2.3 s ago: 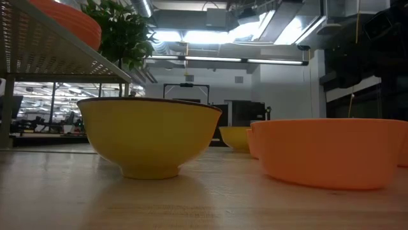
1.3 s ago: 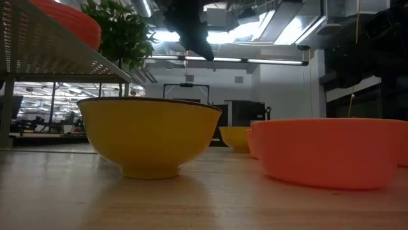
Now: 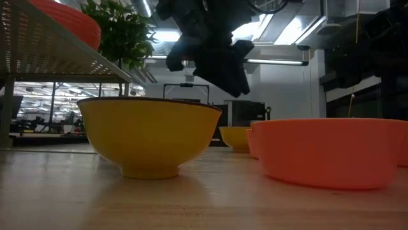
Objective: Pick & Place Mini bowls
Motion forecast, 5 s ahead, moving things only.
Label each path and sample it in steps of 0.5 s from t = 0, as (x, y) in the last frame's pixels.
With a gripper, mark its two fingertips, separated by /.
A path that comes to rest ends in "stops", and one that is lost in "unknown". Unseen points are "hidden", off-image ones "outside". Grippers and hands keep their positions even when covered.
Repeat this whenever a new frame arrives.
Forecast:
orange plastic bowl: (282, 145) (282, 145) (282, 145) (283, 145) (282, 137) (274, 95) (262, 43) (229, 14) (193, 0) (153, 0) (122, 0)
left black gripper: (237, 96)/(247, 93) (242, 111)/(257, 108) (247, 124)/(261, 121) (249, 132)/(257, 129) (250, 132)/(254, 128) (250, 93)/(253, 89) (241, 37)/(243, 33) (212, 6)/(215, 2) outside outside outside

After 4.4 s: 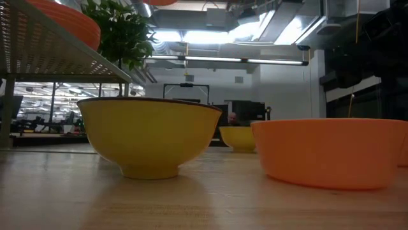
orange plastic bowl: (159, 0) (129, 0) (88, 0) (75, 4) (68, 8) (64, 14) (59, 19) (56, 22) stops

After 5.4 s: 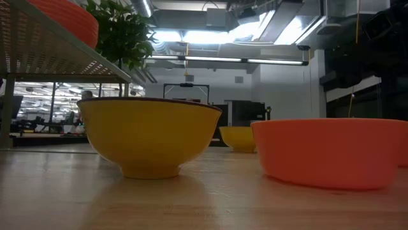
orange plastic bowl: (330, 153) (330, 153) (330, 153) (330, 153) (330, 153) (330, 153) (330, 149) (330, 121) (331, 70) (322, 21) (295, 2)
left black gripper: outside outside (233, 29)/(254, 30) (254, 68)/(276, 64) (252, 106)/(279, 99) (255, 131)/(280, 124) (260, 139)/(273, 134) (265, 115)/(271, 111) (269, 65)/(275, 60) outside outside

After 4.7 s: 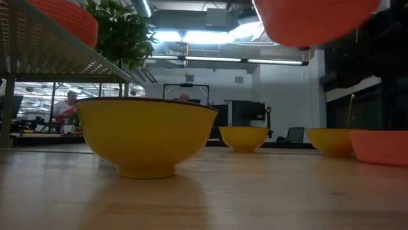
orange plastic bowl: (316, 4) (280, 1) (240, 0) (204, 0) (168, 0) (133, 0) (101, 0) (66, 0) (49, 0) (51, 1) (56, 6)

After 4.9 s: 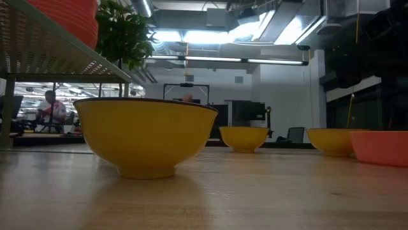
orange plastic bowl: (56, 5) (54, 9) (51, 14) stops
right black gripper: (332, 66)/(333, 63) (332, 66)/(333, 63) (332, 66)/(333, 63) (332, 66)/(333, 63) (332, 66)/(333, 63) (332, 66)/(333, 63) (331, 66)/(332, 63) (319, 64)/(319, 61) (314, 56)/(315, 47) (312, 46)/(314, 30) (314, 52)/(316, 34)

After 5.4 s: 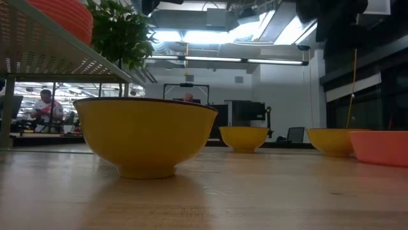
orange plastic bowl: (394, 148) (394, 148) (394, 148) (394, 148) (376, 136) (321, 79) (260, 18) hidden hidden hidden hidden
right black gripper: (326, 66)/(331, 54) (352, 91)/(360, 92) (364, 117)/(372, 116) (368, 134)/(369, 136) (361, 120)/(358, 122) (327, 51)/(323, 51) outside outside outside outside outside

